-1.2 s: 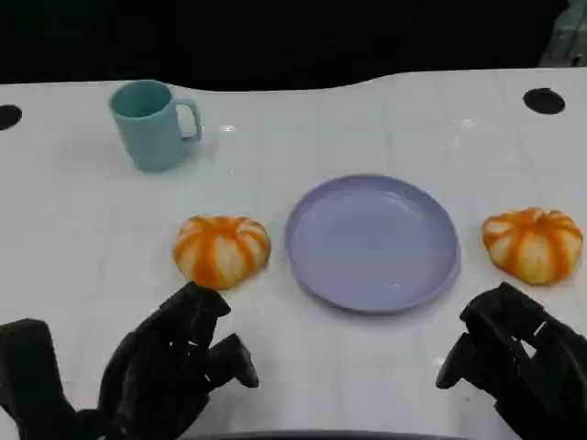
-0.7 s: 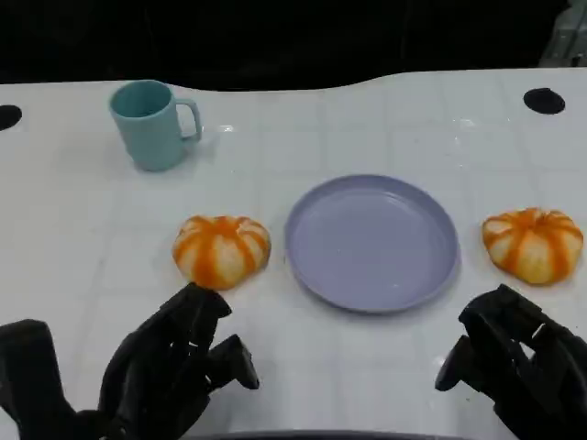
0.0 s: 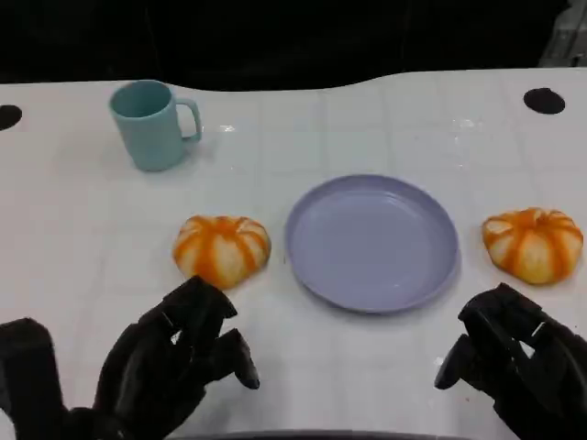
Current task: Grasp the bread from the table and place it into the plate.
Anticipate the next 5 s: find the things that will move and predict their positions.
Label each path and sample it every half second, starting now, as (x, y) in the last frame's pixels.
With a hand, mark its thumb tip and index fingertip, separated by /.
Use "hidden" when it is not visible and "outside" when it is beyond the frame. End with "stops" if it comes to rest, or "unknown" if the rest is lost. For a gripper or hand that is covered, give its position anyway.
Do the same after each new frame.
orange-striped bread roll: (222, 252) (222, 252) (222, 252) (222, 252) (222, 252) (222, 251) (222, 247) (220, 221) (244, 172) (314, 166) (339, 191)
left black robot hand: (254, 385)/(232, 313) (245, 346)/(247, 256) (232, 311)/(259, 208) (223, 290)/(260, 195) (231, 280)/(253, 208) (232, 276)/(253, 214) (229, 272)/(254, 217) (229, 244)/(247, 203) (254, 195)/(265, 157) (313, 193)/(337, 152) (336, 215)/(367, 171)
right black robot hand: (439, 385)/(461, 317) (435, 378)/(457, 311) (433, 372)/(455, 305) (431, 370)/(453, 303) (434, 375)/(455, 307) (436, 378)/(457, 311) (437, 381)/(459, 313) (438, 381)/(460, 313) (438, 381)/(460, 313) (438, 382)/(460, 314) (436, 386)/(457, 317)

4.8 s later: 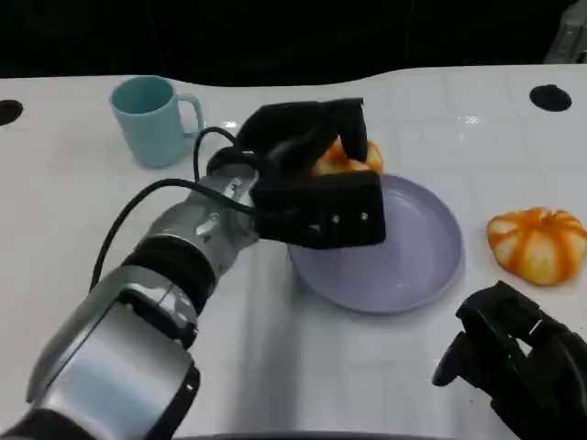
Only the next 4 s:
orange-striped bread roll: (336, 174) (347, 225) (351, 250) (352, 259) stops
left black robot hand: (331, 200)/(359, 159) (347, 245)/(382, 195) (343, 240)/(380, 174) (354, 200)/(374, 135) (340, 191)/(340, 127) (303, 267)/(279, 202) (281, 340)/(248, 271) (272, 359)/(239, 290) (262, 378)/(230, 308)

